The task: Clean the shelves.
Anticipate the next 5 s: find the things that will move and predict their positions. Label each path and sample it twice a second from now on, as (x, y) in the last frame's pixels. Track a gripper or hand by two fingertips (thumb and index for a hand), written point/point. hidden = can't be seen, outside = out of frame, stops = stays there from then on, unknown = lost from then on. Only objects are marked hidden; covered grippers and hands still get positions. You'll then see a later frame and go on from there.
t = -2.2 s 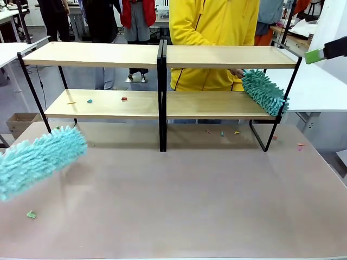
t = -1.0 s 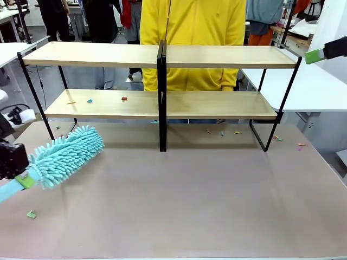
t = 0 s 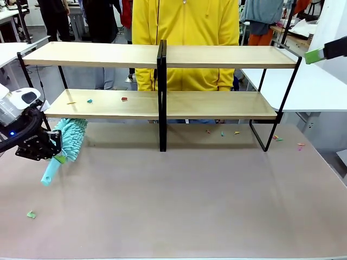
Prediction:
turquoise microfiber duster: (65, 145) (59, 149) (50, 155) (29, 167) (3, 174) (4, 161) (5, 149) hidden hidden hidden (5, 38)
turquoise microfiber duster: hidden hidden (177, 96) (175, 96) (192, 111) (210, 112) (227, 113) (240, 111) (247, 109) (231, 105) (219, 105)
small yellow paper scrap: (237, 133) (237, 133) (237, 133) (237, 133) (237, 133) hidden hidden hidden hidden (261, 129) (261, 129)
small pink paper scrap: (208, 132) (208, 132) (208, 132) (208, 132) (208, 132) hidden hidden hidden hidden (258, 133) (258, 133)
hand on the left: outside outside (165, 68)/(162, 73) (174, 66)/(170, 70) (197, 87)/(191, 90) (210, 87)/(205, 90) (223, 88)/(219, 91) (232, 86)/(229, 90) (236, 82)/(234, 89) (223, 82)/(219, 87) (209, 82)/(206, 87)
hand on the right: (218, 118)/(217, 122) outside outside outside (229, 95)/(231, 102) (230, 95)/(232, 101) (232, 94)/(233, 101) outside outside (234, 96)/(236, 103) (234, 96)/(236, 103)
robot's left gripper: (63, 162)/(60, 163) (54, 166)/(50, 167) (43, 174)/(40, 175) (6, 190)/(1, 190) outside outside outside outside outside outside outside

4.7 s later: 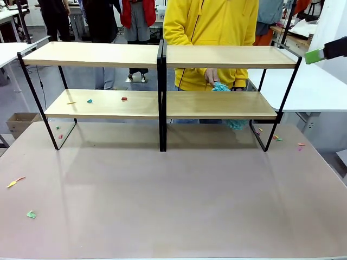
turquoise microfiber duster: hidden (5, 38) (46, 162) (62, 146) (100, 118) (106, 111) (115, 107) (113, 113) (95, 111) (76, 111) (60, 111)
turquoise microfiber duster: (225, 103) (216, 106) (203, 93) (173, 113) (165, 113) hidden hidden (178, 114) (190, 115) stops
hand on the left: (218, 81)/(213, 86) (204, 83)/(201, 88) (183, 88)/(179, 92) outside outside outside outside outside outside outside outside
hand on the right: (234, 96)/(236, 103) (234, 96)/(236, 103) (232, 97)/(234, 103) outside (218, 118)/(217, 122) outside outside outside outside outside (233, 116)/(232, 121)
robot's left gripper: outside outside outside (5, 178)/(6, 176) (87, 140)/(84, 140) (95, 134)/(92, 135) (113, 133)/(109, 134) (113, 137)/(109, 138) (98, 132)/(94, 134) (83, 129)/(79, 131) (63, 131)/(59, 132)

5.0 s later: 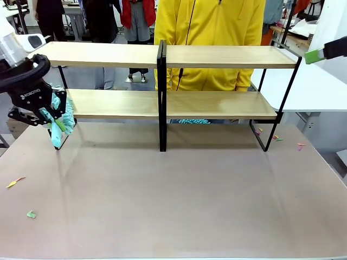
turquoise microfiber duster: (60, 111) (54, 109) (48, 107) (57, 116) (39, 135) (11, 61) hidden hidden hidden (30, 87) (38, 195)
turquoise microfiber duster: (192, 115) (188, 115) (185, 114) (185, 114) (185, 114) (182, 113) stops
robot's left gripper: (63, 131)/(59, 132) (58, 129)/(53, 131) (56, 121)/(52, 123) (60, 128)/(56, 130) (11, 159)/(8, 158) outside outside outside outside outside outside
robot's right gripper: (329, 56)/(307, 59) (329, 56)/(307, 59) (329, 56)/(307, 59) (329, 56)/(307, 59) (329, 56)/(307, 59) (329, 56)/(307, 59) (329, 56)/(307, 59) (329, 56)/(307, 59) (329, 56)/(307, 59) (307, 93)/(305, 78) (301, 148)/(299, 118)

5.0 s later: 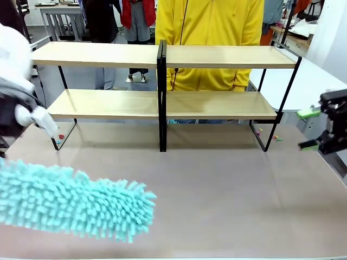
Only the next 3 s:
turquoise microfiber duster: (38, 195) (62, 188) (89, 178) (100, 190) (105, 200) (107, 204) (107, 204)
robot's left gripper: outside outside (44, 186)/(46, 187) (52, 179)/(56, 180) (37, 147)/(47, 150) outside/(11, 129) outside/(10, 127)
robot's right gripper: (301, 148)/(299, 118) (302, 148)/(300, 118) (303, 149)/(301, 119) (304, 149)/(301, 119) (304, 146)/(303, 115) (311, 127)/(324, 87) (311, 128)/(323, 88)

